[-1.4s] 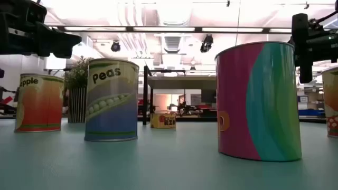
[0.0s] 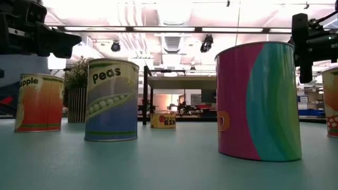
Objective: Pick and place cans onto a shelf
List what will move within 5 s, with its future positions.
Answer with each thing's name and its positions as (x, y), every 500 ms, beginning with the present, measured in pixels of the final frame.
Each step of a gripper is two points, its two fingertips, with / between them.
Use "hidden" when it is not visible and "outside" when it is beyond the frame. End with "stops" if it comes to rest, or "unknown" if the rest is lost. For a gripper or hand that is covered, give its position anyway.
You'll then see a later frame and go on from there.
robot's left gripper: (80, 40)/(80, 40) (80, 40)/(80, 40) (80, 40)/(80, 40) (77, 10)/(77, 10) outside outside outside stops
robot's right gripper: (263, 66)/(263, 66) (263, 66)/(263, 66) (263, 66)/(263, 66) (261, 60)/(261, 60) (252, 29)/(252, 30) (231, 23)/(231, 24) (238, 37)/(238, 38) (285, 64)/(285, 64) (270, 66)/(274, 66) (253, 83)/(269, 79) (247, 89)/(265, 85)

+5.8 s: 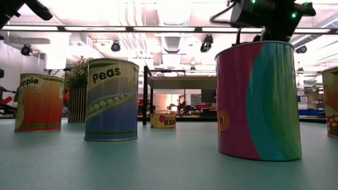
orange-red food can: hidden hidden (182, 27) (166, 48) (169, 65) (170, 69) stops
robot's right gripper: (238, 96)/(252, 96) (215, 38)/(227, 49) (178, 16)/(188, 28) (163, 41)/(172, 45) (164, 60)/(174, 63) (166, 62)/(176, 65) (167, 57)/(178, 61) (171, 26)/(179, 33) (171, 61)/(171, 61) (174, 66)/(174, 66) (172, 65)/(172, 65)

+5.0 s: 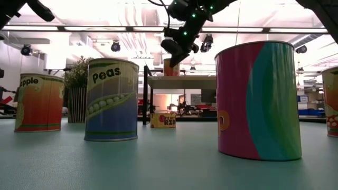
robot's left gripper: outside outside outside outside outside outside outside outside (111, 49)/(111, 49) (105, 71)/(104, 70) (112, 80)/(109, 82)
robot's right gripper: (172, 65)/(172, 65) (172, 65)/(172, 65) (172, 38)/(172, 38) (186, 35)/(186, 35) (201, 35)/(201, 35) (220, 19)/(220, 19) (233, 20)/(233, 20) (244, 22)/(244, 22) (242, 16)/(242, 16) stops

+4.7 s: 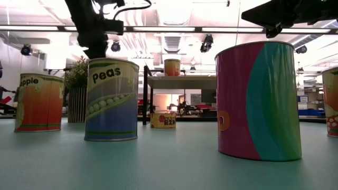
can of oranges: hidden hidden hidden hidden (119, 62) (159, 28) (176, 47) (177, 56) (179, 61) stops
robot's left gripper: (107, 74)/(107, 76) (113, 81)/(110, 82) (109, 95)/(107, 96) (108, 97)/(106, 98) (119, 58)/(119, 52) (155, 26)/(157, 18) (171, 43)/(176, 39) (172, 51)/(179, 49) (175, 56)/(182, 55) stops

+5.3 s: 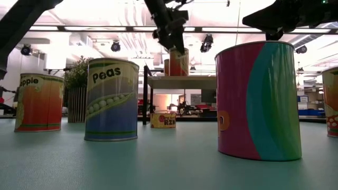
can of oranges: (179, 62) (179, 62) (179, 62) (177, 63) (174, 64) stops
robot's left gripper: (176, 54)/(183, 52) (181, 33)/(186, 29) (178, 52)/(179, 52) (171, 52)/(171, 52) (179, 43)/(179, 43) (190, 9)/(190, 9) (179, 4)/(179, 4) (151, 17)/(151, 17) (140, 21)/(140, 21) (141, 25)/(141, 25) (141, 24)/(141, 24)
robot's right gripper: (243, 22)/(243, 22) (243, 22)/(243, 22) (243, 23)/(243, 23) (243, 23)/(243, 23) (244, 22)/(244, 22) (246, 33)/(246, 33) (246, 33)/(246, 33) (245, 21)/(245, 21) (251, 17)/(251, 17) (328, 40)/(328, 40) outside

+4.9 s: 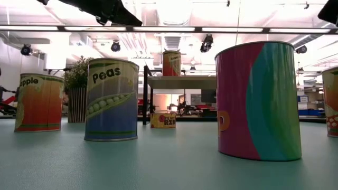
can of corn: (335, 102) (335, 102) (335, 102) (336, 102) (333, 90) (299, 35) (226, 17) (210, 39) (198, 58) (196, 66) (196, 67)
robot's left gripper: (141, 24)/(141, 24) (141, 23)/(141, 23) (141, 23)/(141, 23) (141, 24)/(141, 24) (141, 23)/(141, 23) (142, 21)/(142, 21) (141, 18)/(141, 18) stops
robot's right gripper: outside outside/(337, 46) outside outside outside (305, 2)/(293, 26) outside/(228, 10) (205, 38)/(208, 42) (196, 55)/(201, 59) (195, 59)/(200, 63) (195, 43)/(200, 48)

